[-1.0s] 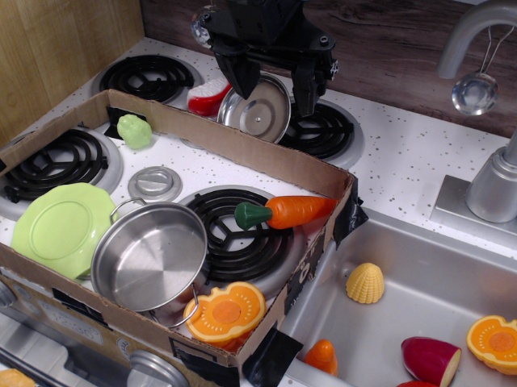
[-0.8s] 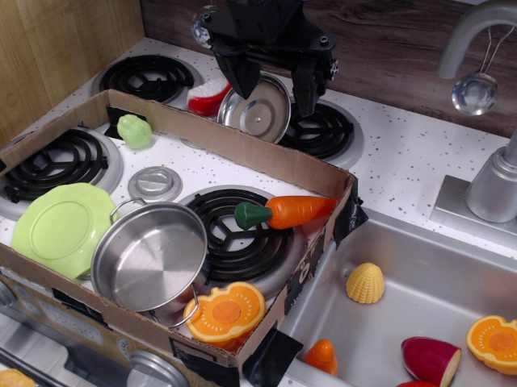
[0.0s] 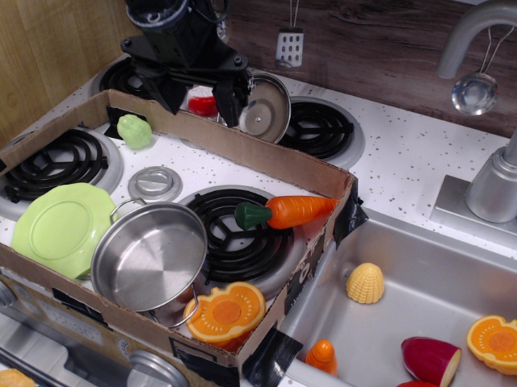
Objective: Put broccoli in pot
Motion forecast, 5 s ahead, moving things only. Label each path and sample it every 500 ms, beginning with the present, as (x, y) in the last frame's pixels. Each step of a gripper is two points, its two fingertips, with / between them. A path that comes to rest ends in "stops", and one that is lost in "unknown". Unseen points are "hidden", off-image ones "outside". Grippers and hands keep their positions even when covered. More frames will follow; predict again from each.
light green toy broccoli: (135, 131) (135, 131) (135, 131) (135, 131) (135, 131) (136, 131) (138, 131) (141, 129) (145, 117) (133, 80) (129, 75)
black robot gripper: (173, 113)/(232, 127) (126, 105)/(178, 118) (88, 97)/(132, 109) (74, 100)/(118, 112) (91, 111)/(135, 123) (103, 125)/(145, 136) (114, 140)/(154, 151) (118, 139)/(148, 147) (120, 129)/(147, 136) (107, 94)/(139, 101) (98, 94)/(142, 100)

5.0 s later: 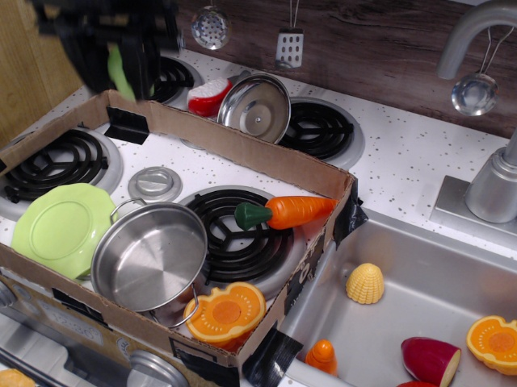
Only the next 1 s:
light green toy broccoli: (129, 75) (134, 143) (156, 196)
black robot gripper: (98, 94)/(142, 100) (104, 167)/(151, 171) (128, 222)/(174, 224)

